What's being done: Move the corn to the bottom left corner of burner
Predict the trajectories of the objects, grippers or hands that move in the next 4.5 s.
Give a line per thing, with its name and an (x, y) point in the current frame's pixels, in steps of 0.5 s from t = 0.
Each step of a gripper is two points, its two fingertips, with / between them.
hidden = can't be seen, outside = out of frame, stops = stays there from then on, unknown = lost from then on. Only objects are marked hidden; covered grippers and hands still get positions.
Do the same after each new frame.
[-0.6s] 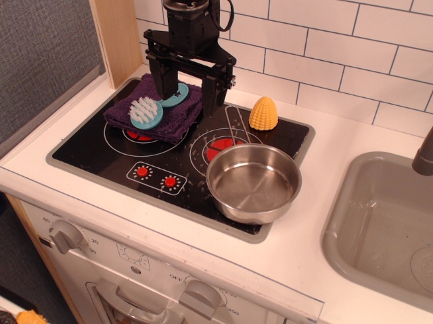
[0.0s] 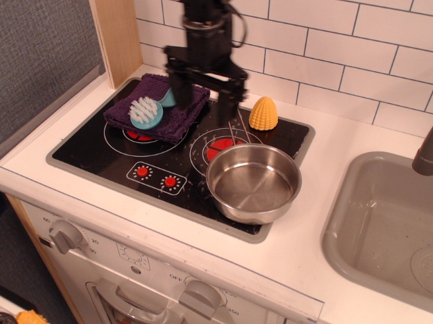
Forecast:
yellow toy corn: (263, 114) (265, 115) (268, 117) (254, 99) (170, 62) (108, 111) (93, 134) (86, 150) stops
black robot gripper: (183, 107)/(227, 120) (213, 110)/(250, 123) (244, 114)/(274, 126) (241, 93)/(269, 105) (155, 57)/(185, 67) (92, 109)/(121, 120) (76, 132)/(104, 144) (67, 140)/(100, 153) (74, 124)/(107, 141) (79, 111)/(113, 132)

